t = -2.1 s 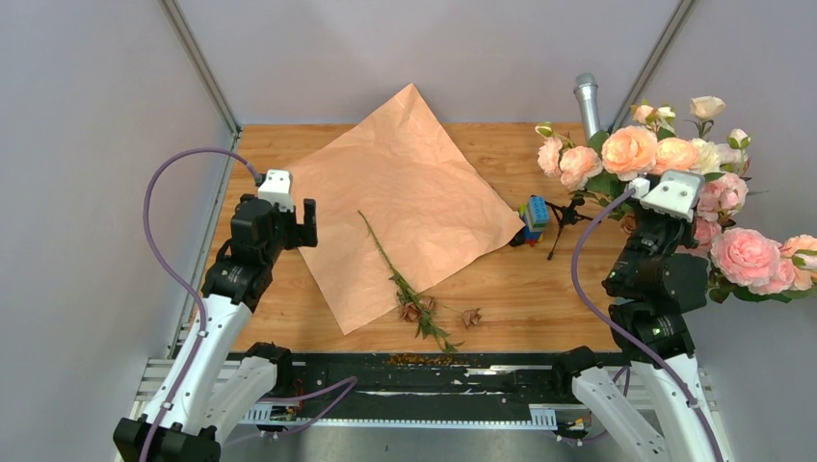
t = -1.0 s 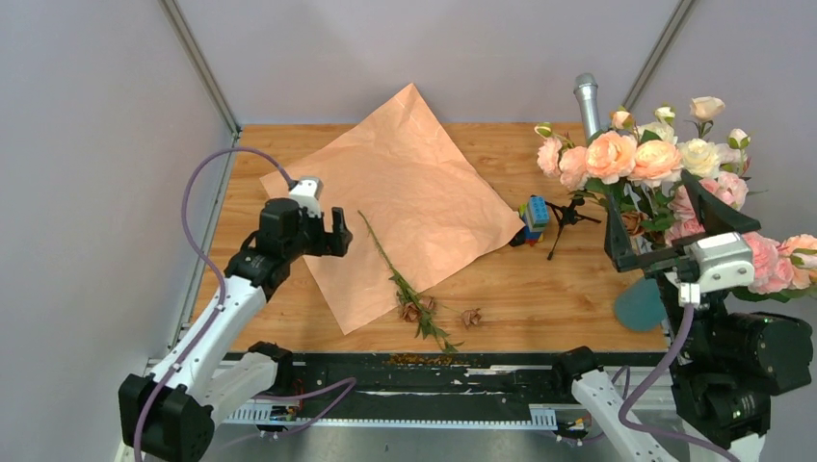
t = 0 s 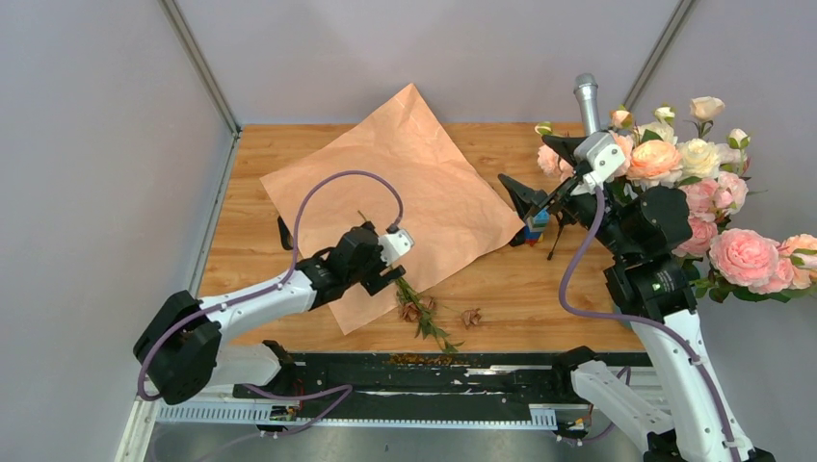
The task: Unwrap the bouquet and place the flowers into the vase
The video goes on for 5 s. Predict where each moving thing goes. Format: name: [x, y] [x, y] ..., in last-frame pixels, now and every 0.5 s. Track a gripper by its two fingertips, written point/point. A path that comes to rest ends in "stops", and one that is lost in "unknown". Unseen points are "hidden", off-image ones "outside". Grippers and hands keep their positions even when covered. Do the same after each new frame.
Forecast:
brown rose stem: [416, 296] [416, 296] [418, 296] [417, 293] [413, 276] [408, 252] [395, 234] [380, 219] [374, 214] [376, 197] [392, 182]
robot's left gripper: [364, 245]/[384, 273] [379, 252]/[385, 286] [392, 259]/[393, 277] [393, 265]/[393, 265] [393, 258]/[393, 258] [399, 223]/[399, 223] [390, 204]/[390, 204] [399, 219]/[399, 219] [400, 223]/[400, 223] [400, 224]/[400, 224] [394, 221]/[398, 223]
robot's right gripper: [501, 173]/[540, 137] [499, 178]/[539, 142] [499, 178]/[538, 143] [502, 177]/[541, 144] [507, 177]/[548, 145] [503, 179]/[544, 147] [476, 211]/[504, 171] [422, 259]/[427, 212] [389, 251]/[394, 212] [379, 233]/[383, 211] [385, 211]/[386, 210]

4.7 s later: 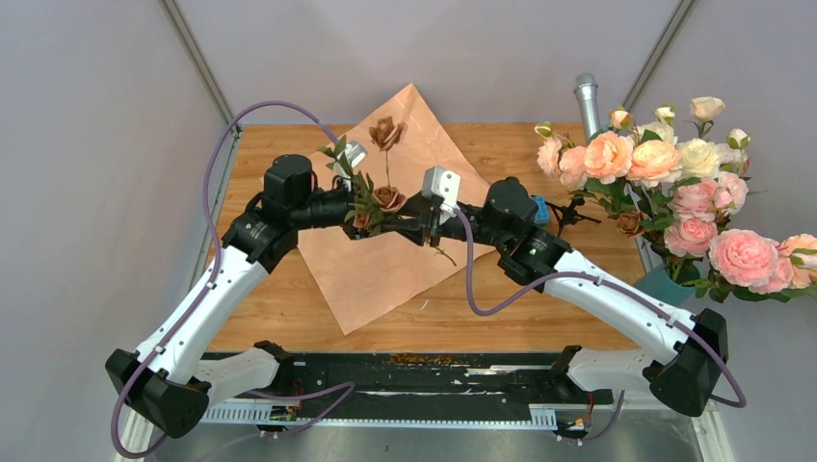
brown rose stem: [377, 189] [400, 178] [430, 174] [575, 135] [643, 130] [633, 140] [619, 150] [607, 162] [611, 176] [611, 182] [629, 180]
robot's left gripper: [400, 224]/[400, 224] [383, 217]/[396, 224] [343, 195]/[371, 208] [301, 192]/[337, 202] [301, 208]/[336, 220] [303, 211]/[338, 223] [307, 214]/[341, 226] [310, 214]/[343, 228] stops
robot's right gripper: [380, 223]/[383, 212] [392, 206]/[393, 204] [423, 200]/[424, 198] [558, 158]/[560, 158] [630, 154]/[632, 154] [620, 146]/[622, 146] [624, 161]/[625, 160] [606, 172]/[608, 172] [618, 181]/[620, 181] [615, 187]/[616, 187] [639, 188]/[641, 188]

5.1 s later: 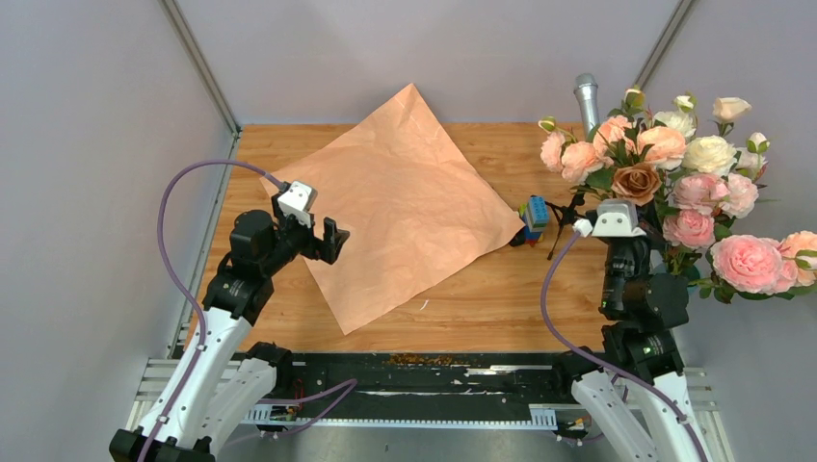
brown rose stem: [632, 180] [641, 186] [651, 191] [641, 206] [642, 210] [656, 211] [670, 211] [633, 223] [642, 208] [622, 210] [595, 216]
robot's left gripper: [315, 216]/[348, 232] [316, 216]/[348, 232] [316, 217]/[348, 233] [316, 217]/[348, 233] [316, 217]/[348, 233] [316, 217]/[348, 233] [317, 218]/[349, 234] [318, 218]/[350, 234] [318, 218]/[350, 234] [320, 219]/[351, 235] [335, 215]/[363, 230]
robot's right gripper: [641, 188]/[644, 188] [651, 194]/[654, 194] [649, 200]/[666, 201] [619, 206]/[672, 202] [616, 214]/[665, 205] [637, 211]/[644, 211] [645, 215]/[670, 217] [601, 226]/[664, 216] [619, 216]/[671, 212] [606, 224]/[667, 215] [579, 245]/[632, 226]

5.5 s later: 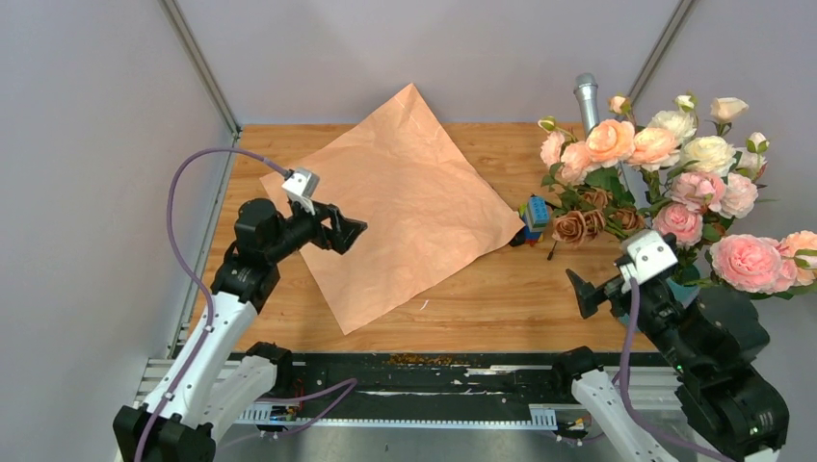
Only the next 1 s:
robot's left gripper: [337, 209]/[365, 223] [295, 195]/[332, 198] [234, 194]/[279, 186]
robot's right gripper: [567, 269]/[616, 238] [574, 209]/[632, 180] [561, 139]/[619, 127]

